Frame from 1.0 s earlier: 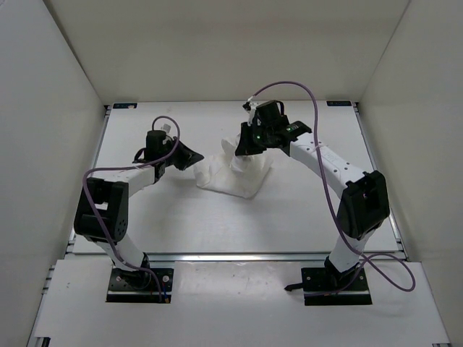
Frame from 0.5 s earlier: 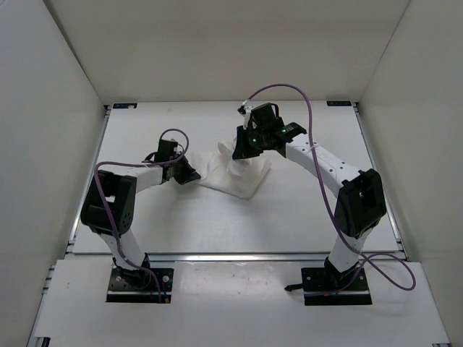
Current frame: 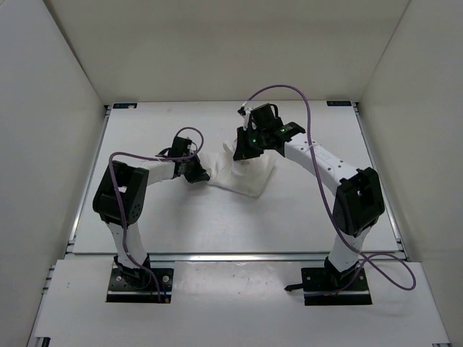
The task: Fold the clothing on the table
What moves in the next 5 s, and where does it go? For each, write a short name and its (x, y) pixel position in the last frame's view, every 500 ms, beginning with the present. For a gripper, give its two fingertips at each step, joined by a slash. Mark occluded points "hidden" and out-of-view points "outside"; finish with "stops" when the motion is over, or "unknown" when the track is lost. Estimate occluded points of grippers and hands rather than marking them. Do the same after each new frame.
robot's left gripper: (208, 178)/(208, 178) (219, 189)/(219, 189) (222, 193)/(222, 193) (216, 194)/(216, 194) (206, 170)/(211, 165) (228, 176)/(233, 172) (231, 165)/(232, 164) (230, 176)/(230, 175) (212, 192)/(212, 191) (214, 164)/(214, 164) (229, 188)/(229, 188)
robot's right gripper: (235, 159)/(235, 159) (230, 161)/(230, 161) (226, 181)/(229, 181) (225, 146)/(239, 145) (243, 170)/(243, 170) (241, 180)/(241, 180) (236, 182)/(236, 182) (240, 176)/(240, 176) (240, 177)/(240, 177) (241, 176)/(241, 176) (251, 156)/(251, 156)

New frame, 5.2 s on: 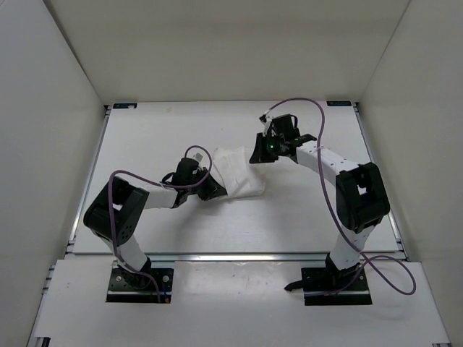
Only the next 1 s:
robot's left gripper: (225, 191)/(226, 191) (216, 191)/(216, 191) (195, 157)/(210, 151)
robot's right gripper: (250, 162)/(250, 162) (248, 176)/(248, 176) (240, 143)/(256, 140)

